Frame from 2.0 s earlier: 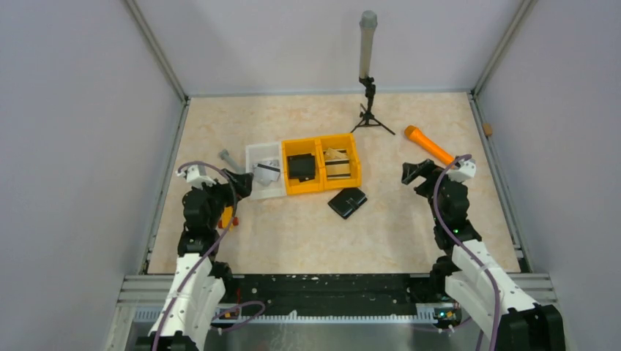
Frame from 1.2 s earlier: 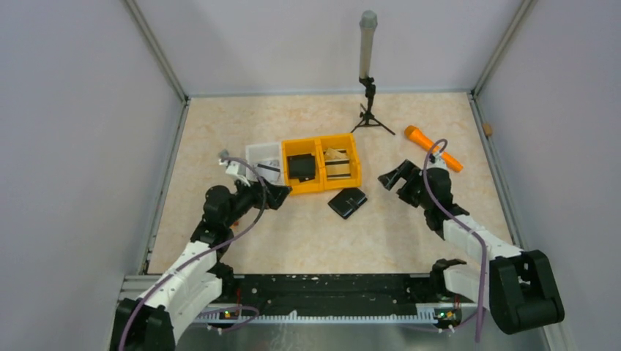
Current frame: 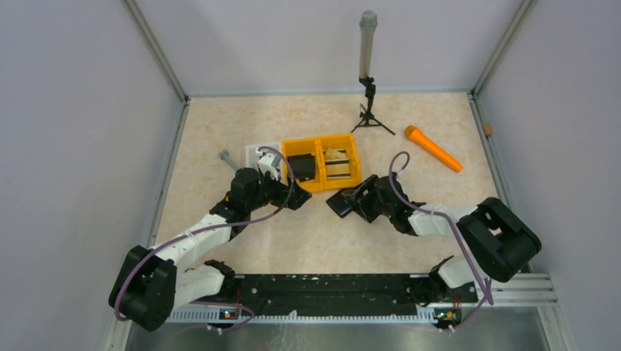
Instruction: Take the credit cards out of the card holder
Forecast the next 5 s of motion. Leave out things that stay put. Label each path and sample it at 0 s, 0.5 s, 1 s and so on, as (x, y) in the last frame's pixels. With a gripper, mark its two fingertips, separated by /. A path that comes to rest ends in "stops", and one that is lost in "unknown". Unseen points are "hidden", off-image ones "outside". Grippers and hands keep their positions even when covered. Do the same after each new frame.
black card holder: (345, 202) (341, 194) (342, 192) (342, 194) (342, 197) (337, 193) (325, 181) (330, 188) (332, 186) (334, 182) (337, 180)
robot's left gripper: (291, 188)/(310, 194) (292, 187)/(311, 193) (300, 191)/(319, 201) (315, 195)/(333, 217) (319, 197)/(332, 213) (326, 205)/(327, 205) (315, 191)/(317, 193) (323, 200)/(325, 202) (324, 200)/(326, 203) (327, 197)/(328, 199) (332, 192)/(333, 195)
robot's right gripper: (343, 194)/(352, 207) (345, 194)/(345, 195) (349, 196)/(350, 196) (346, 199)/(347, 199) (342, 201)/(342, 201) (337, 194)/(341, 204) (345, 187)/(353, 195) (337, 191)/(341, 197) (333, 189)/(335, 195) (333, 186)/(334, 190) (338, 183)/(340, 186)

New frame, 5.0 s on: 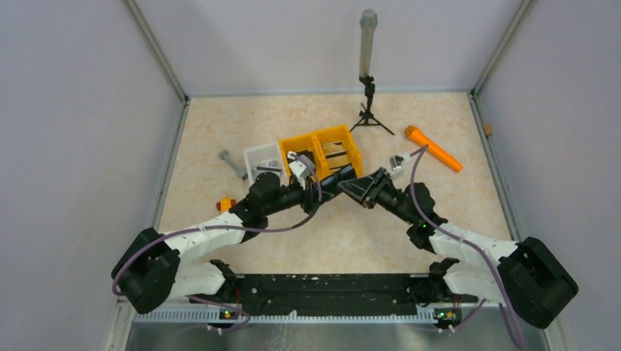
black card holder: (337, 179) (336, 185) (336, 190) (336, 195) (336, 200) (337, 203) (338, 206) (339, 208) (337, 210) (337, 209) (339, 199)
robot's left gripper: (331, 193)/(333, 195) (329, 203)/(331, 205) (328, 204)/(329, 206) (327, 205)/(328, 207) (326, 211)/(328, 213) (328, 215)/(329, 218) (328, 216)/(329, 219) (328, 216)/(329, 219) (327, 217)/(328, 220) (327, 215)/(328, 218) (322, 201)/(331, 224)
robot's right gripper: (338, 183)/(339, 186) (340, 161)/(340, 162) (346, 169)/(355, 166) (347, 198)/(364, 178) (346, 205)/(360, 179) (339, 205)/(350, 177) (335, 199)/(341, 178) (335, 198)/(336, 189) (333, 201)/(334, 195) (331, 194)/(331, 194) (335, 184)/(335, 184)

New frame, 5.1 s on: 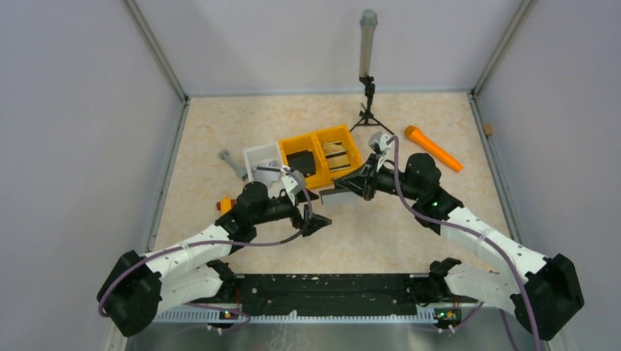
black card holder: (340, 196) (337, 191) (332, 205) (327, 213) (325, 220) (330, 220) (339, 216) (338, 198) (336, 179) (342, 178) (343, 188)
robot's left gripper: (320, 198)/(331, 220) (314, 191)/(327, 213) (319, 200)/(328, 223) (321, 204)/(326, 220) (323, 211)/(325, 216) (325, 213)/(325, 213) (342, 208)/(342, 208) (335, 182)/(335, 182) (332, 166)/(332, 166) (339, 166)/(339, 166) (338, 181)/(338, 181)
robot's right gripper: (337, 180)/(337, 180) (336, 172)/(336, 172) (328, 190)/(328, 190) (320, 197)/(320, 197) (316, 203)/(316, 203) (316, 204)/(321, 191) (346, 203)/(364, 190) (349, 209)/(361, 200) (344, 202)/(356, 196) (340, 191)/(346, 183) (348, 199)/(354, 189)

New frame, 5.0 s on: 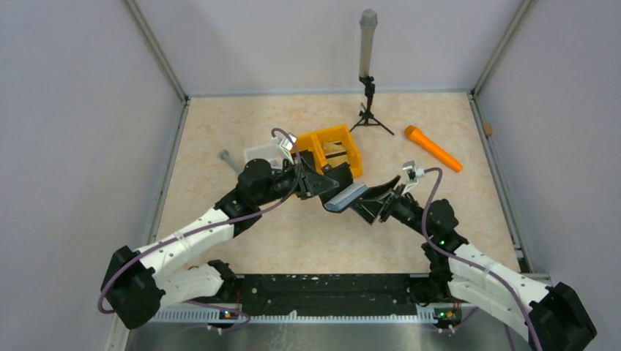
black card holder: (343, 189) (340, 201) (337, 212) (338, 218) (340, 223) (343, 230) stops
robot's left gripper: (338, 183)/(338, 183) (337, 193)/(337, 193) (335, 208)/(335, 208) (336, 215)/(336, 215) (339, 216)/(339, 216) (340, 218)/(340, 218) (329, 219)/(341, 219) (327, 218)/(340, 218) (334, 224)/(342, 225) stops
robot's right gripper: (348, 201)/(355, 191) (343, 212)/(355, 204) (345, 218)/(361, 209) (349, 223)/(367, 215) (343, 217)/(358, 214) (343, 215)/(355, 215) (340, 215)/(349, 215) (338, 214)/(346, 215) (339, 213)/(347, 214) (343, 213)/(353, 214) (348, 224)/(357, 225)

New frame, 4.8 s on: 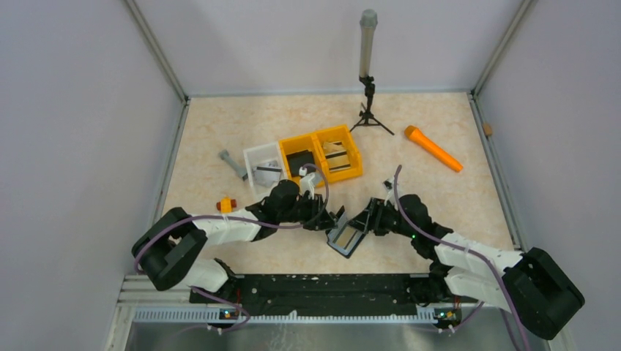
robot's left gripper: (335, 224)/(337, 225) (335, 224)/(337, 225) (330, 226)/(330, 226) (320, 230)/(320, 230) (317, 232)/(324, 233) (325, 232)/(330, 232) (324, 234)/(331, 235) (327, 234)/(332, 235) (326, 234)/(336, 236) (327, 233)/(337, 235) (331, 235)/(334, 235)
robot's right gripper: (347, 223)/(357, 224) (348, 224)/(356, 225) (345, 223)/(352, 223) (329, 217)/(336, 217) (331, 218)/(336, 218) (336, 225)/(340, 225) stops

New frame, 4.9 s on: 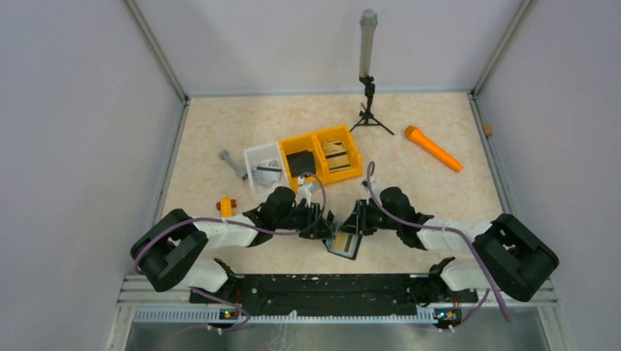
black card holder: (342, 237) (342, 237) (342, 236) (338, 235) (338, 235) (337, 228) (330, 215) (332, 201) (334, 197) stops
robot's left gripper: (330, 235)/(335, 236) (331, 234)/(336, 235) (331, 235)/(334, 236) (324, 234)/(325, 234) (323, 234)/(323, 234) (327, 227)/(327, 227) (323, 214)/(323, 214) (326, 202)/(326, 202) (329, 199)/(329, 199) (327, 195)/(327, 195) (331, 199)/(331, 199)
robot's right gripper: (338, 229)/(342, 229) (343, 231)/(347, 230) (345, 232)/(350, 231) (350, 232)/(356, 231) (351, 236)/(370, 234) (350, 235)/(366, 238) (347, 225)/(354, 228) (346, 215)/(349, 221) (348, 208)/(347, 215) (352, 204)/(350, 207) (347, 202)/(346, 206)

